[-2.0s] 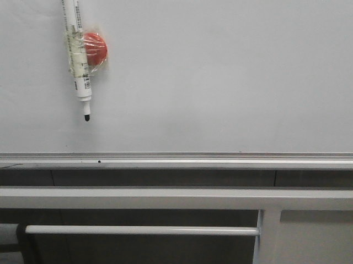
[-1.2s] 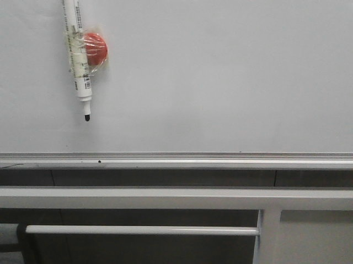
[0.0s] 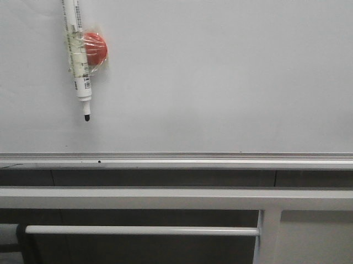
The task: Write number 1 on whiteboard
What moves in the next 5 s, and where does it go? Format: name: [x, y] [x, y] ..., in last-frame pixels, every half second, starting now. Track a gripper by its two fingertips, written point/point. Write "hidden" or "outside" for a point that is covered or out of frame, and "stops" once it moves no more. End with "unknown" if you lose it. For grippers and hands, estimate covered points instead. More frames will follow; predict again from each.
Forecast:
left gripper: outside outside outside outside outside outside outside [70, 76]/[47, 70] [86, 81]/[60, 75] [102, 90]/[73, 85] [107, 99]/[83, 95]

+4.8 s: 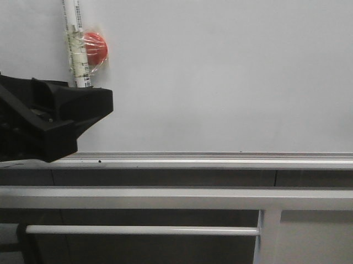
white marker with taped red magnet: [78, 44] [83, 44] [96, 64] [106, 85] [119, 150] [140, 190] [125, 208] [108, 219] [120, 187] [134, 158] [143, 145]
left gripper: [113, 101]/[82, 96] [99, 96]/[86, 94] [104, 124]/[91, 116] [109, 153]/[96, 142] [109, 219]/[98, 204] [113, 245]/[106, 223] [84, 250]/[85, 224] [62, 258]/[66, 232] [76, 224]/[78, 199] [91, 194]/[92, 169] [100, 180]/[101, 155]
right gripper: outside outside outside outside outside outside outside outside [338, 146]/[352, 179] [305, 130]/[325, 163] [251, 102]/[278, 138]

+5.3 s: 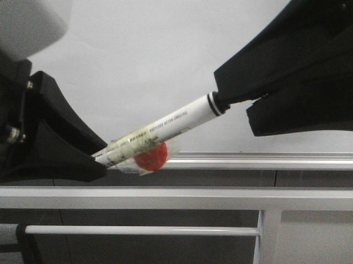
white marker with taped red magnet: [149, 137] [175, 121] [190, 125] [193, 116] [198, 118] [215, 122] [264, 107] [314, 141] [338, 77] [342, 59] [343, 53]
left gripper: [105, 172]/[107, 147] [131, 154]/[131, 131] [142, 160]/[143, 135] [147, 152]/[147, 123] [145, 162]/[140, 113] [129, 164]/[115, 96] [116, 134]/[104, 108] [85, 177]/[83, 164] [94, 165]/[91, 155] [101, 164]/[98, 154] [112, 166]/[109, 155]
right gripper: [218, 86]/[250, 122] [213, 84]/[245, 118] [215, 84]/[246, 118] [219, 89]/[242, 116] [226, 98]/[240, 113] [242, 105]/[254, 116] [317, 94]/[329, 103] outside outside outside outside

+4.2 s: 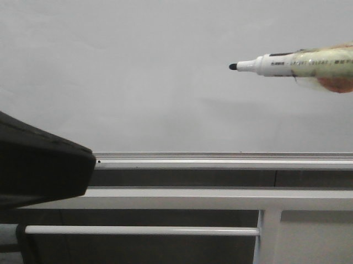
white marker with taped red magnet: [342, 63] [342, 56] [343, 50] [343, 44] [344, 38] [345, 33] [337, 58] [324, 82] [314, 142] [297, 195] [264, 183]
left gripper: [94, 163]/[91, 153] [106, 165]/[102, 154] [117, 167]/[113, 155] [128, 169]/[124, 157] [128, 169]/[125, 157] [129, 169]/[125, 157] [129, 169]/[126, 157] [131, 174]/[127, 161] [139, 199]/[136, 181] [146, 196]/[143, 141] [141, 199]/[143, 119]
right gripper: outside outside outside outside outside outside outside outside outside [336, 204]/[350, 212] [307, 175]/[320, 184]

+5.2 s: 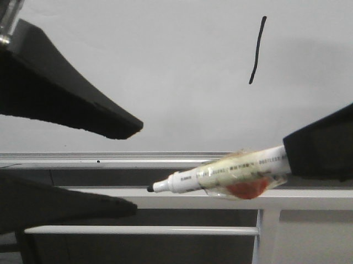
white marker with taped red magnet: [248, 169] [239, 156] [229, 144] [221, 124] [221, 118] [221, 121] [206, 124] [153, 92] [101, 61] [59, 36] [64, 35]
left gripper: [136, 208]/[141, 127] [156, 187]/[159, 112] [176, 166]/[176, 98] [175, 157]/[175, 102] [175, 145]/[175, 112] [169, 149]/[169, 119] [163, 161]/[158, 134] [126, 135]/[118, 115] [89, 109]/[77, 95] [61, 88]/[45, 79] [68, 82]/[52, 75]
right gripper: [287, 156]/[300, 165] [281, 141]/[293, 153] [275, 127]/[287, 140] [271, 104]/[281, 122] [268, 94]/[280, 118] [260, 63]/[282, 110] [259, 47]/[287, 99] outside outside outside outside

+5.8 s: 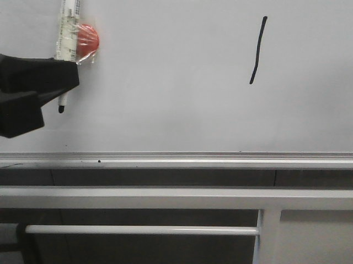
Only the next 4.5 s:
white marker with taped red magnet: [71, 33] [63, 35] [55, 37] [48, 39] [45, 40] [42, 41] [39, 41] [36, 41] stops
left gripper: [78, 74]/[63, 70] [77, 78]/[61, 74] [76, 82]/[59, 78] [75, 85]/[57, 81] [72, 84]/[55, 80] [69, 83]/[53, 79] [72, 82]/[53, 78] [70, 86]/[49, 82] [36, 93]/[16, 90] [11, 62]/[1, 60]

